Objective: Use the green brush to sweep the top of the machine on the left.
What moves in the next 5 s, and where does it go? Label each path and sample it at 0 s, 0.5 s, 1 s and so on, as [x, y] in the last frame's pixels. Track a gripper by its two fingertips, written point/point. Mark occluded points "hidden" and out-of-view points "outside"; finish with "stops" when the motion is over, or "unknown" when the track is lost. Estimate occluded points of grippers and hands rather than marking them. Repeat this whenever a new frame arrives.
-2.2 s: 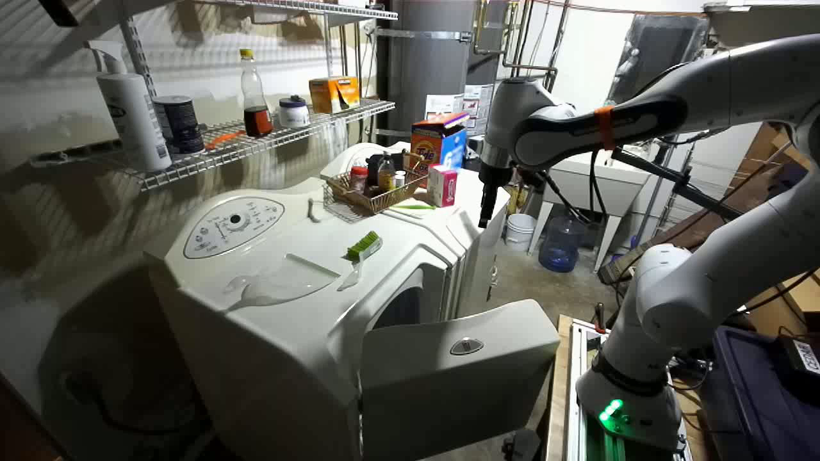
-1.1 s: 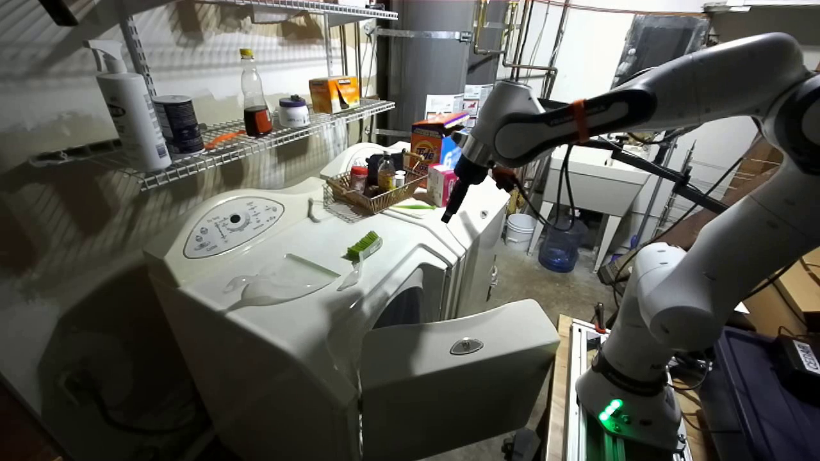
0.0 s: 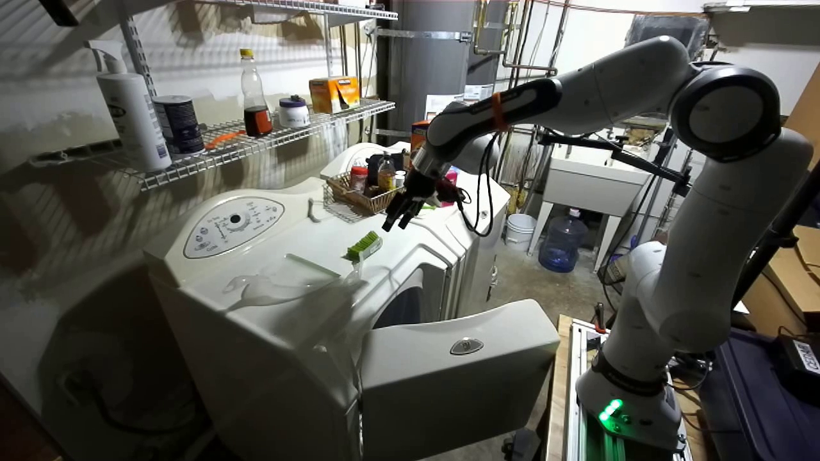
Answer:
green-bristled brush: [359, 257] [359, 257] [359, 257] [359, 257] [359, 257] [356, 256] [351, 252] [348, 250] [361, 253] [375, 249] [377, 245]
gripper: [401, 228]/[386, 230] [401, 245]/[377, 246] [390, 246]/[365, 240] [378, 259]/[353, 248] [373, 267]/[351, 254] [366, 274]/[349, 263] [354, 272]/[346, 267] [346, 270]/[343, 268] [367, 282]/[364, 281] [389, 278]/[386, 279] [391, 268]/[387, 269]

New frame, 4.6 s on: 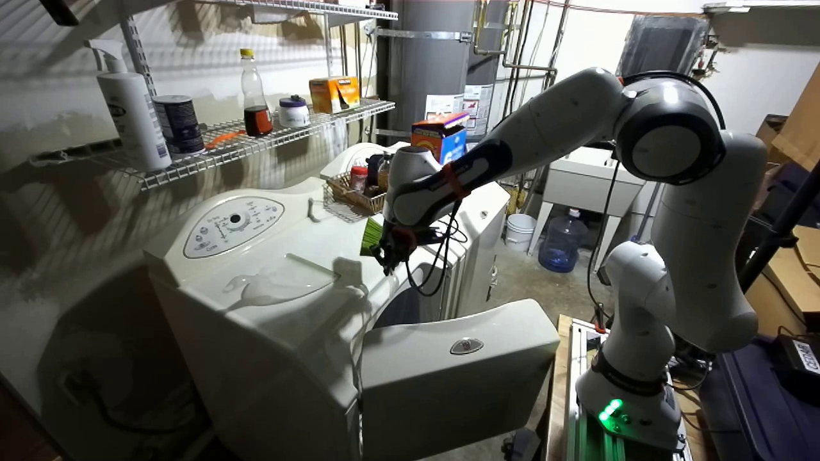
gripper: [390, 272]/[386, 273] [395, 268]/[391, 270] [417, 254]/[414, 256] [441, 239]/[438, 242] [456, 234]/[454, 237] [449, 219]/[448, 222] [434, 210]/[434, 213] [430, 205]/[431, 208] [428, 211]/[428, 214] [422, 215]/[423, 218] [412, 221]/[412, 224]

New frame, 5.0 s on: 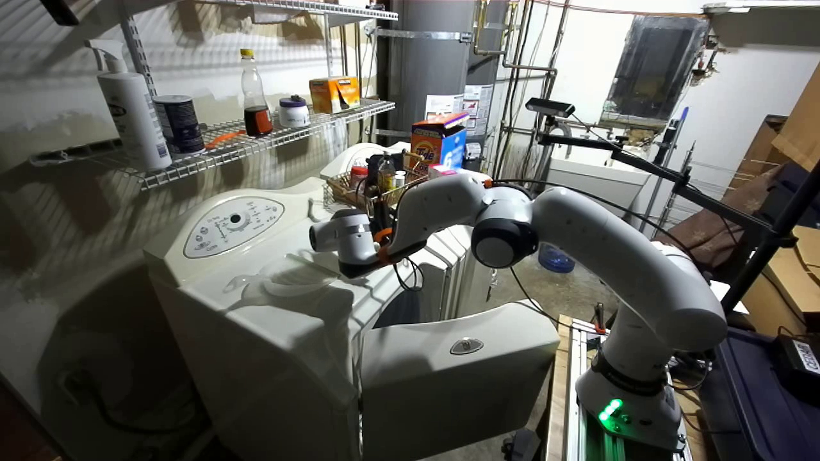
gripper: [412, 221]/[412, 224] [407, 227]/[407, 230] [402, 236]/[402, 239] [395, 245]/[395, 248] [388, 252]/[389, 255] [385, 253]/[385, 257] [378, 236]/[379, 240] [374, 195]/[374, 199] [373, 189]/[373, 193] [379, 193]/[379, 196] [390, 198]/[391, 201]

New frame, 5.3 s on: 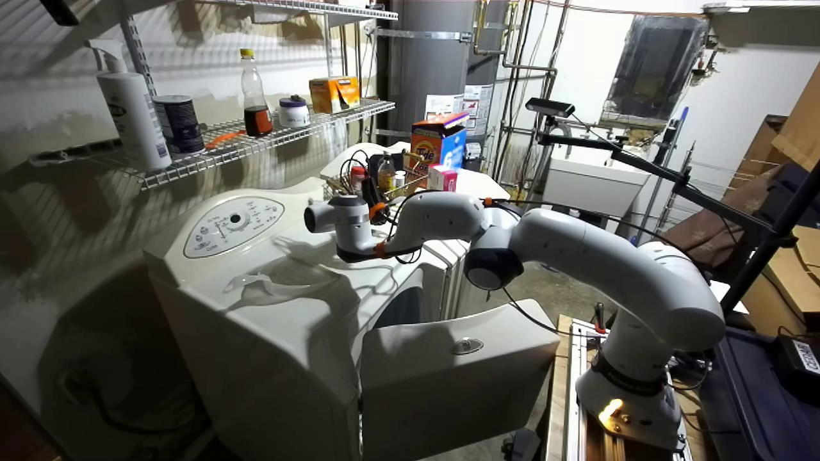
gripper: [392, 200]/[393, 203] [391, 189]/[392, 191] [393, 193]/[394, 196] [394, 196]/[395, 199] [394, 204]/[395, 206] [388, 214]/[389, 217] [379, 228]/[379, 230] [362, 234]/[363, 237] [354, 237]/[355, 240] [344, 211]/[346, 214] [345, 178]/[346, 181]

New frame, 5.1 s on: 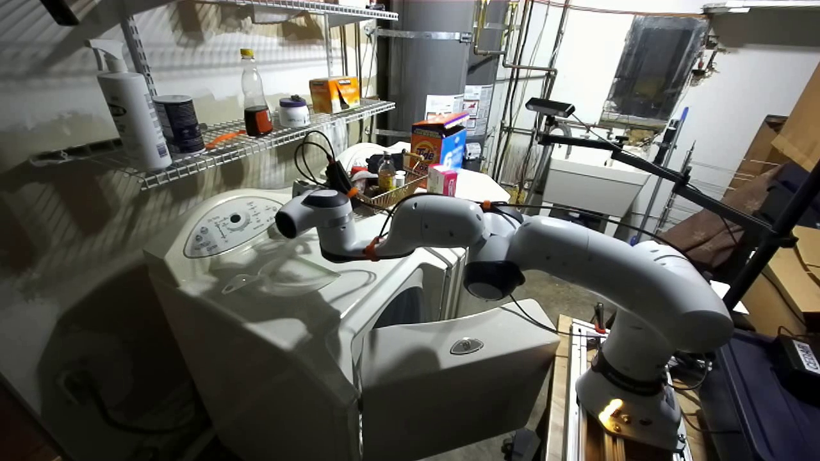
gripper: [350, 176]/[352, 179] [359, 182]/[361, 185] [355, 189]/[357, 192] [349, 198]/[351, 200] [344, 197]/[346, 199] [340, 200]/[343, 202] [349, 211]/[352, 213] [350, 223]/[352, 225] [345, 215]/[347, 218] [351, 194]/[352, 197] [364, 184]/[364, 188]

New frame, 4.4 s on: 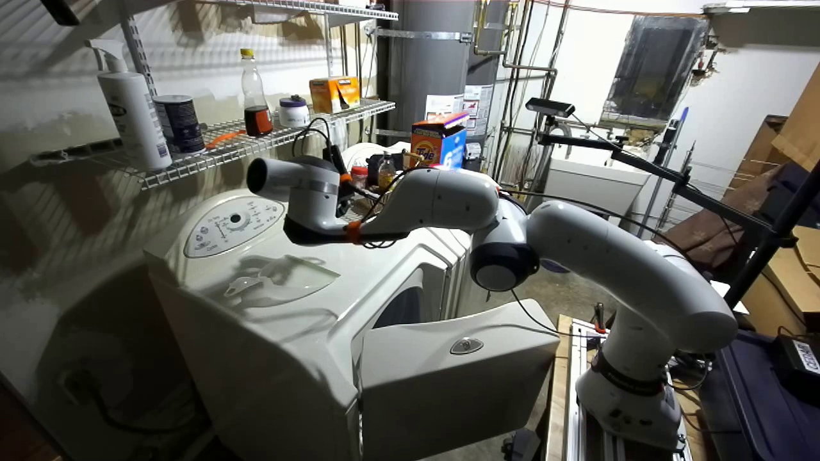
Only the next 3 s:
gripper: [350, 196]/[351, 199] [359, 186]/[359, 190] [380, 190]/[380, 193] [385, 213]/[385, 217] [392, 218]/[391, 221] [394, 218]/[393, 230] [387, 204]/[384, 228]

